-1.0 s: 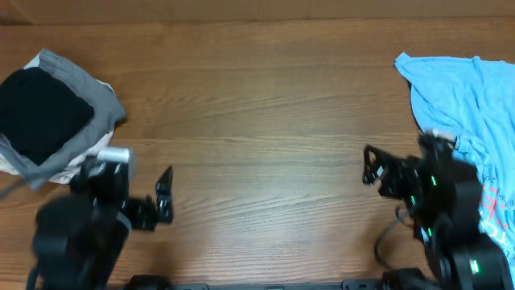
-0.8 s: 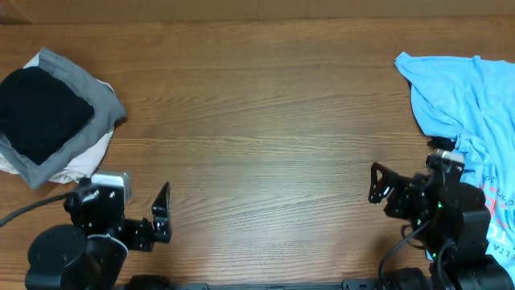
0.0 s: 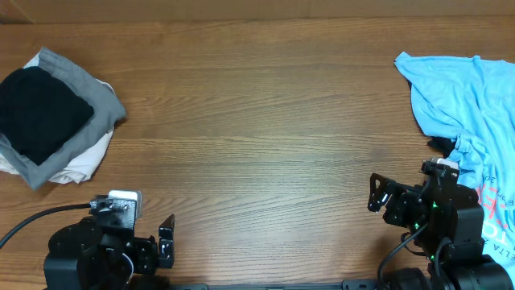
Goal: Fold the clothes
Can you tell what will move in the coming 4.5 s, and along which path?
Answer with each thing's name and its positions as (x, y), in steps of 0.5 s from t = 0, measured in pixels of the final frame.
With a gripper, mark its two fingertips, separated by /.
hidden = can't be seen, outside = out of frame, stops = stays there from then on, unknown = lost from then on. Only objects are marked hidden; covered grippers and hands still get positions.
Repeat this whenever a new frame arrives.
robot's left gripper: (122, 214)/(173, 218) (122, 214)/(173, 218) (122, 214)/(173, 218) (122, 214)/(173, 218) (122, 214)/(173, 218) (122, 214)/(173, 218) (123, 199)/(174, 206) (143, 184)/(187, 190) (146, 168)/(189, 174) (145, 168)/(189, 174)
robot's right gripper: (373, 178)/(415, 189) (386, 171)/(430, 178) (384, 163)/(429, 164) (372, 163)/(414, 163) stops

